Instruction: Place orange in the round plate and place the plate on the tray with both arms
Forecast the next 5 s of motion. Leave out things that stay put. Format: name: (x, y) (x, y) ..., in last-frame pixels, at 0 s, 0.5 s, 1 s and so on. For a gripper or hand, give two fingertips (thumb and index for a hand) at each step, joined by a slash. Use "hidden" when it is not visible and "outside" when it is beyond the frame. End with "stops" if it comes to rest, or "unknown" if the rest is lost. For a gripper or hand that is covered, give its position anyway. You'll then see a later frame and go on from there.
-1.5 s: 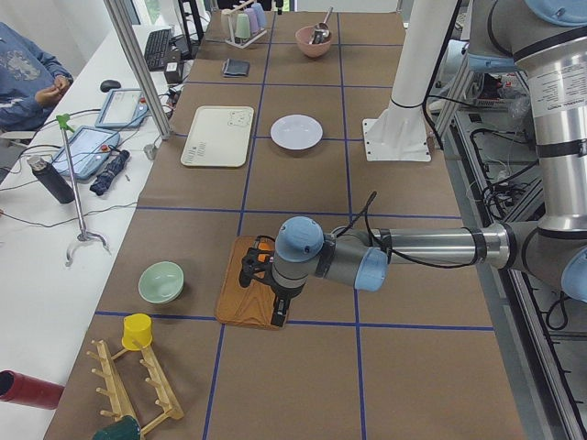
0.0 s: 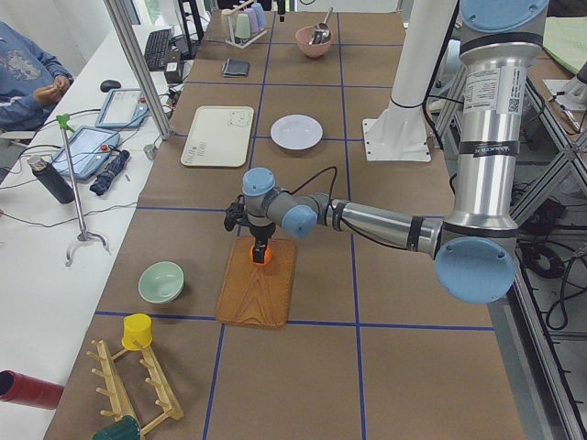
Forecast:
orange: (261, 255) (261, 255) (260, 248) (259, 240) (260, 226) (273, 183) (285, 139) (291, 128) (294, 130) stops
human hand on the right: (59, 84)/(63, 89) (57, 82)/(62, 87) (55, 79)/(61, 86) (52, 77)/(59, 84) stops
robot's left gripper: (261, 262)/(268, 239) (257, 263)/(264, 241) (257, 265)/(264, 243) (256, 265)/(262, 247) (254, 233)/(257, 216) (273, 180)/(272, 166) (288, 141)/(287, 129) (293, 131)/(292, 120) (298, 137)/(296, 127) (297, 138)/(295, 127) (292, 139)/(290, 125)

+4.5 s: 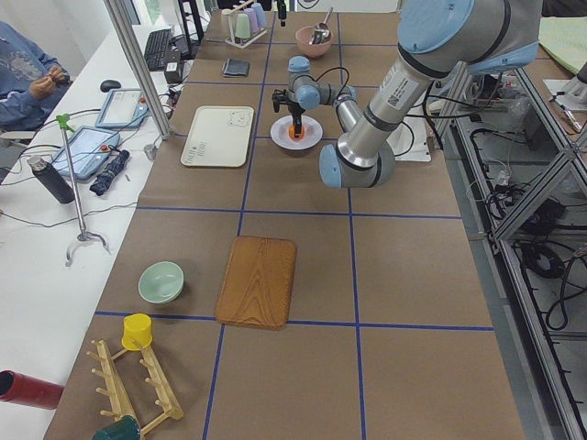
orange: (296, 131) (296, 131) (296, 131) (296, 131) (296, 131) (296, 131) (296, 131) (296, 131) (294, 131) (288, 130) (282, 128)
robot's left gripper: (297, 138)/(295, 127) (292, 139)/(290, 125) (281, 161)/(282, 144) (260, 187)/(265, 168) (246, 203)/(252, 183) stops
robot's right gripper: (283, 28)/(280, 21) (281, 31)/(278, 24) (280, 49)/(279, 43) (288, 87)/(291, 83) (295, 104)/(301, 106) (297, 110)/(303, 115) (297, 113)/(303, 119) (297, 119)/(303, 124) (297, 122)/(301, 125) (298, 122)/(298, 123) (294, 119)/(294, 119)

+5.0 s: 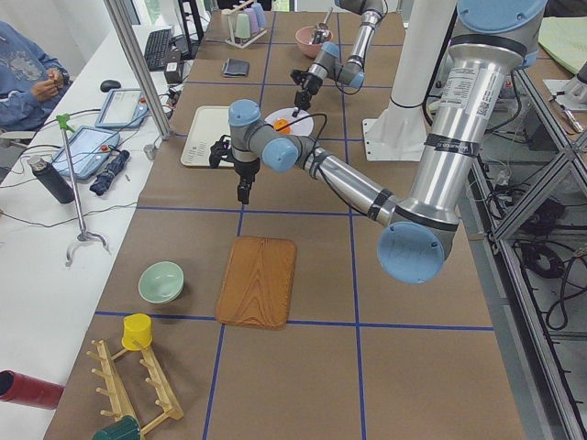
orange: (282, 127) (254, 124) (226, 122) (212, 123) (212, 124) (217, 125) stops
round white plate: (288, 126) (261, 123) (233, 120) (217, 122) (217, 124) (222, 125) stops
human hand on the left: (52, 80)/(58, 84) (45, 71)/(51, 76) (37, 63)/(44, 68) (25, 52)/(31, 58) (22, 49)/(29, 55) (24, 49)/(30, 56) (26, 53)/(32, 58) stops
human hand on the right: (50, 75)/(57, 83) (44, 68)/(51, 77) (38, 62)/(44, 70) (27, 54)/(34, 62) stops
robot's left gripper: (245, 203)/(252, 183) (245, 202)/(252, 182) (242, 201)/(249, 181) (245, 203)/(252, 182) (246, 203)/(253, 182) (245, 202)/(252, 181) (244, 202)/(251, 181) (243, 203)/(250, 182) (240, 216)/(250, 195) (235, 239)/(248, 218) (239, 265)/(252, 241)
robot's right gripper: (293, 118)/(293, 119) (266, 114)/(267, 114) (239, 113)/(240, 113) (227, 115)/(229, 116) (228, 120)/(230, 121) (227, 115)/(238, 122) (251, 101)/(264, 109) (275, 83)/(284, 86) (279, 59)/(281, 56) (277, 36)/(275, 29) (285, 26)/(282, 19)

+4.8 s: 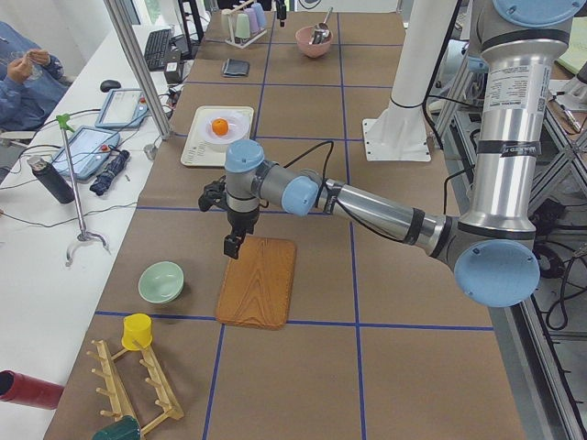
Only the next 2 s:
robot's left gripper: (234, 257)/(249, 234) (245, 270)/(257, 244) (247, 272)/(258, 246) (246, 270)/(257, 244) (245, 267)/(257, 241)

